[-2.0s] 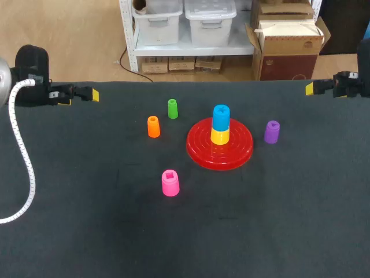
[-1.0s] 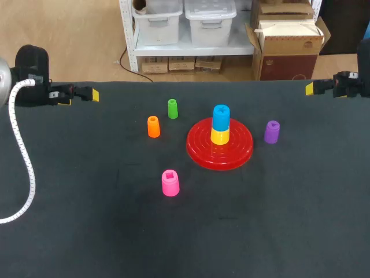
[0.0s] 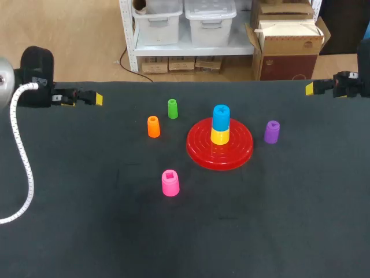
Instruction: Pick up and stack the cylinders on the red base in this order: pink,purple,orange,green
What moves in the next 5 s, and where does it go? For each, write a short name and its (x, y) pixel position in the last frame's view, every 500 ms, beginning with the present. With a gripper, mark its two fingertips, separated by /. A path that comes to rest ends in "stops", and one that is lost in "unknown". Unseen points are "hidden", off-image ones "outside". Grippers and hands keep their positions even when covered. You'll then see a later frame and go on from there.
robot's left gripper: (73, 101)/(99, 100) (83, 99)/(102, 113) (92, 100)/(98, 123) (102, 97)/(106, 119) stops
robot's right gripper: (308, 92)/(334, 94) (308, 92)/(334, 94) (308, 92)/(334, 94) (308, 92)/(334, 94) (308, 92)/(334, 94) (270, 100)/(295, 95) (212, 134)/(231, 117) (211, 134)/(224, 114) (192, 164)/(201, 139) (175, 179)/(180, 153) (168, 184)/(174, 158)

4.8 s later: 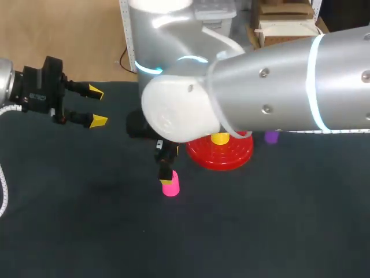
pink cylinder: (171, 183) (171, 183) (171, 178) (183, 154) (215, 102) (220, 101) (221, 104) stops
robot's right gripper: (168, 182)/(173, 156) (167, 187)/(174, 160) (168, 184)/(173, 168) (173, 154)/(176, 142) (212, 101)/(218, 90) (218, 100)/(223, 90) (218, 103)/(224, 93) (221, 108)/(227, 99) (211, 102)/(223, 85) (227, 92)/(247, 71) (260, 115)/(274, 94)

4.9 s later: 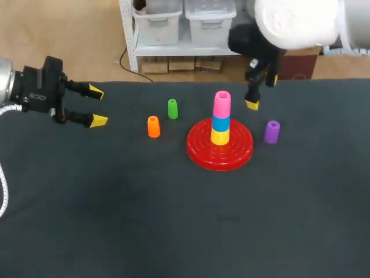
purple cylinder: (272, 132) (272, 132) (272, 132) (272, 132) (268, 126) (255, 97) (244, 87) (233, 87) (223, 86) stops
robot's right gripper: (254, 108)/(270, 87) (275, 124)/(284, 104) (273, 130)/(279, 111) (275, 134)/(279, 120) (273, 131)/(275, 123) (260, 95)/(258, 86) (249, 83)/(245, 75) (231, 83)/(227, 76) (227, 82)/(223, 76) (226, 89)/(223, 83) (224, 90)/(220, 82)

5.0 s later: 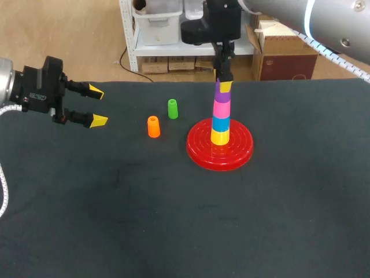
orange cylinder: (154, 127) (154, 127) (154, 127) (154, 127) (154, 127) (154, 127) (154, 122) (173, 98) (210, 66) (218, 69) (224, 72)
robot's right gripper: (224, 90)/(220, 82) (182, 110)/(171, 90) (156, 128)/(148, 108) (154, 133)/(148, 112) (156, 131)/(151, 112) (155, 126)/(153, 117) (155, 125)/(153, 118) (169, 93)/(167, 86) (215, 53)/(214, 47) (222, 63)/(221, 57) (226, 67)/(225, 62)

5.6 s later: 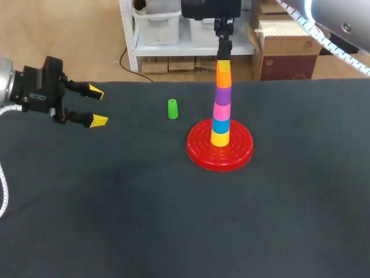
robot's right gripper: (224, 70)/(225, 65) (223, 74)/(225, 68) (226, 75)/(230, 69) (222, 76)/(226, 68) (207, 75)/(212, 46) (180, 96)/(183, 72) (171, 109)/(177, 86) (170, 107)/(176, 82) (170, 112)/(175, 87) (171, 116)/(176, 94) (173, 104)/(175, 97)

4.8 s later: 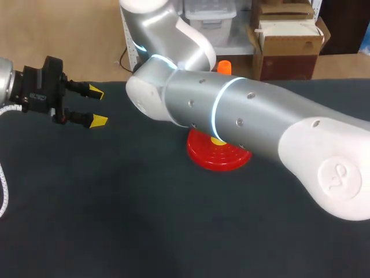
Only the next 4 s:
green cylinder: hidden hidden (190, 56) (215, 25) (219, 37) (223, 49) (225, 54) stops
robot's right gripper: (173, 109)/(175, 98) (171, 85)/(172, 78) (193, 50)/(191, 44) (217, 21)/(217, 14) (223, 39)/(223, 33) (226, 53)/(227, 47) (227, 50)/(228, 44) (225, 47)/(226, 41) (230, 51)/(231, 44)

